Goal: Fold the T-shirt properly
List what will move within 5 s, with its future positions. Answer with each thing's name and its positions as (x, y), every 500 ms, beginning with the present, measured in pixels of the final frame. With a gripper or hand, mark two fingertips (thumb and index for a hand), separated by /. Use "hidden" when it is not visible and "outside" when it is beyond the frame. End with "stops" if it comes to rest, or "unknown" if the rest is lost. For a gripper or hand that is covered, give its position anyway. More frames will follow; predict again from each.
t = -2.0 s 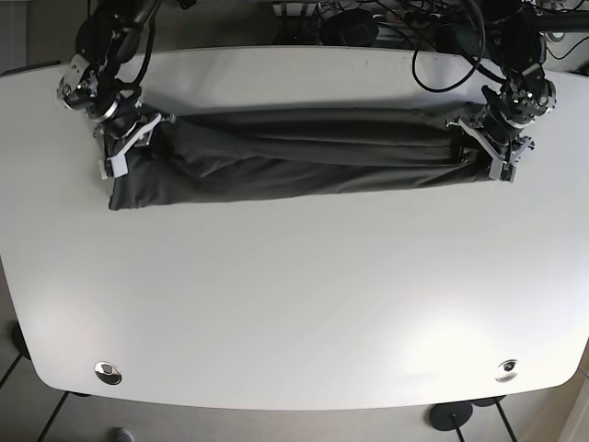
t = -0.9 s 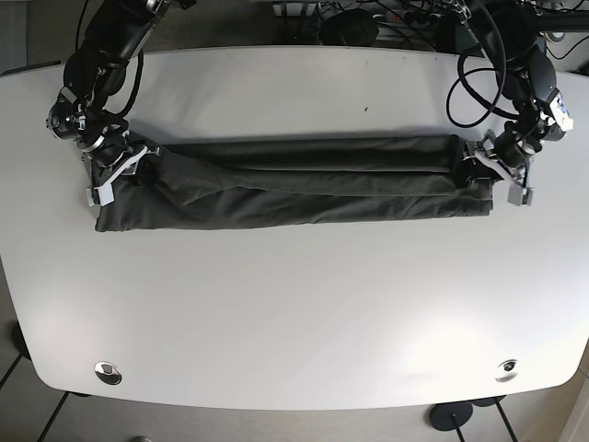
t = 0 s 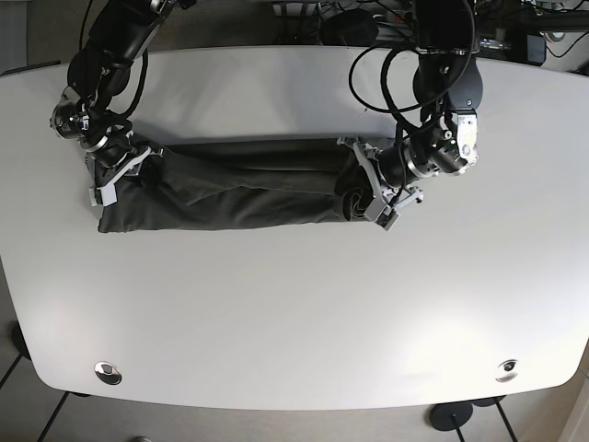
dark grey T-shirt: (241, 184) (239, 185) (246, 188) (250, 188) (251, 189) (252, 190) (254, 195) (296, 190) (310, 187) stops
robot's left gripper: (345, 200)/(341, 198) (323, 212)/(313, 208) (276, 229)/(258, 218) (378, 214)/(373, 213) (372, 187)/(371, 187) (377, 188)/(376, 188) (362, 188)/(362, 188) (362, 188)/(362, 187) (362, 188)/(362, 188) (435, 231)/(434, 231) (452, 226)/(451, 225)
robot's right gripper: (153, 181)/(146, 181) (153, 180)/(146, 180) (160, 184)/(153, 184) (140, 206)/(117, 203) (87, 200)/(67, 183) (151, 202)/(131, 193) (139, 209)/(136, 209) (311, 225)/(308, 226) (342, 210)/(329, 217) (329, 204)/(289, 228) (351, 160)/(338, 168)

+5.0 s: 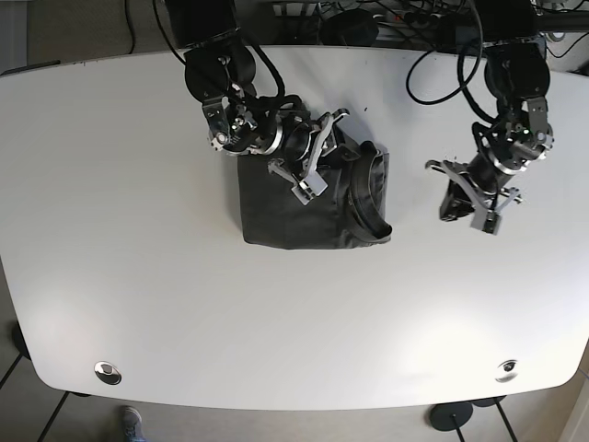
dark grey T-shirt: (311, 184) (311, 184) (320, 192) (330, 202) (341, 212) (414, 209) (502, 203) (582, 160) stops
robot's left gripper: (452, 226)/(451, 225) (347, 205)/(347, 205) (373, 174)/(372, 174) (378, 250)/(378, 250) (385, 289)/(359, 281) (351, 237)/(319, 223) (509, 207)/(481, 195) outside/(568, 170) (488, 253)/(465, 232) (383, 218)/(351, 203) (389, 54)/(353, 43)
robot's right gripper: (351, 160)/(338, 168) (267, 192)/(246, 200) (249, 265)/(243, 265) (246, 205)/(240, 207) (294, 155)/(289, 158) (275, 173)/(269, 176) (276, 176)/(270, 180) (278, 183)/(272, 186) (193, 217)/(187, 218) (136, 176)/(129, 177) (137, 65)/(131, 66)

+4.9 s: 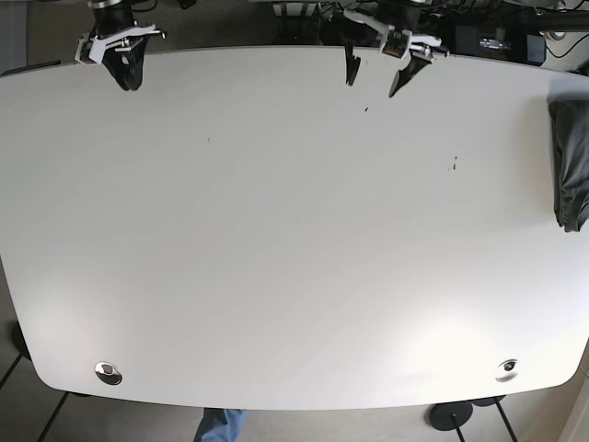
dark grey T-shirt: (581, 163) (581, 163) (581, 163) (581, 163) (581, 163) (581, 163) (581, 163) (581, 163) (581, 163) (581, 163) (584, 283)
grey T-shirt: hidden (250, 389) (289, 260) (289, 260) (286, 253) (275, 197) (274, 142) (278, 142) (286, 205) (288, 297) (281, 297)
human hand: outside (268, 422)/(247, 411) outside outside outside outside outside outside outside outside (583, 331)/(572, 343)
robot's left gripper: (393, 92)/(357, 81) outside (393, 45)/(357, 34) (398, 98)/(354, 85) (417, 157)/(374, 146) (412, 184)/(370, 179) (403, 180)/(363, 172) (469, 161)/(429, 157) (434, 160)/(395, 155) (421, 181)/(382, 171) (330, 227)/(295, 214)
robot's right gripper: (133, 91)/(126, 91) outside (143, 47)/(136, 48) (165, 206)/(133, 215) (232, 267)/(203, 275) (230, 146)/(224, 149) (239, 195)/(193, 218) (325, 177)/(310, 194) (306, 314)/(301, 318) (311, 407)/(305, 412) (293, 412)/(287, 417)

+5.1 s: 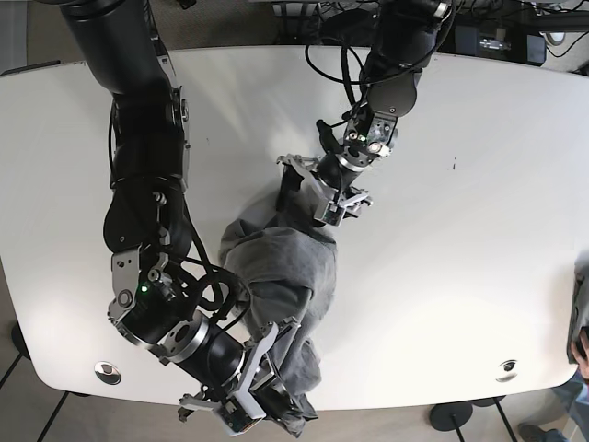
grey T-shirt: (280, 296) (279, 301) (313, 377) (328, 327) (327, 281) (324, 243) (322, 220) (321, 216) (320, 213) stops
robot's left gripper: (319, 226)/(285, 211) (364, 226)/(363, 226) (505, 368)/(503, 368) (526, 370)/(524, 370) (457, 152)/(456, 151) (490, 135)/(465, 129) (490, 164)/(466, 154) (484, 190)/(459, 178) (493, 189)/(468, 178) (483, 283)/(460, 279) (472, 289)/(441, 293)
robot's right gripper: (293, 412)/(287, 416) (224, 437)/(218, 439) outside (166, 380)/(161, 380) (171, 196)/(167, 196) (176, 171)/(172, 171) (194, 158)/(161, 155) (263, 193)/(230, 206) (310, 202)/(280, 212) (299, 196)/(297, 197) (300, 193)/(297, 194)

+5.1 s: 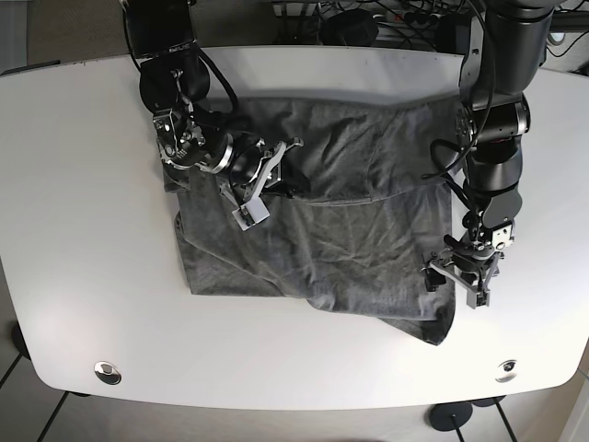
grey T-shirt: (320, 209) (303, 214) (277, 304) (301, 375) (313, 253) (320, 189) stops
robot's left gripper: (463, 289)/(432, 292) (429, 290)/(427, 290) (487, 348)/(484, 348) outside (500, 207)/(499, 207) (498, 117)/(497, 117) (521, 146)/(495, 142) (529, 195)/(503, 191) (552, 242)/(521, 251) (541, 252)/(515, 264) (503, 269)/(477, 278)
robot's right gripper: (302, 193)/(300, 195) (223, 202)/(220, 204) (133, 358)/(131, 357) outside (125, 201)/(123, 200) (128, 131)/(126, 130) (118, 176)/(89, 168) (135, 197)/(105, 186) (163, 200)/(144, 194) (155, 195)/(153, 194) (154, 195)/(153, 194)

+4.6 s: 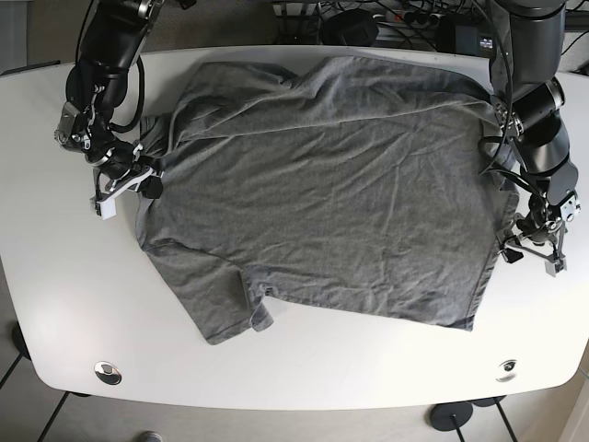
grey T-shirt: (320, 190) (320, 190) (321, 189) (322, 161) (332, 193) (332, 385) (313, 305) (310, 252) (312, 224) (315, 195) (315, 192)
robot's left gripper: (539, 253)/(513, 266) (494, 272)/(468, 281) (478, 276)/(477, 276) (507, 228)/(506, 228) (522, 301)/(521, 300) outside (518, 327)/(516, 327) (512, 171)/(511, 171) (523, 135)/(498, 131) (531, 166)/(504, 162) (509, 174)/(483, 167)
robot's right gripper: (155, 195)/(153, 194) (154, 195)/(153, 194) (158, 195)/(157, 195) (160, 174)/(159, 174) (141, 238)/(139, 239) outside (119, 287)/(117, 287) (137, 138)/(135, 138) (152, 122)/(124, 126) (141, 163)/(101, 169) (163, 134)/(125, 145)

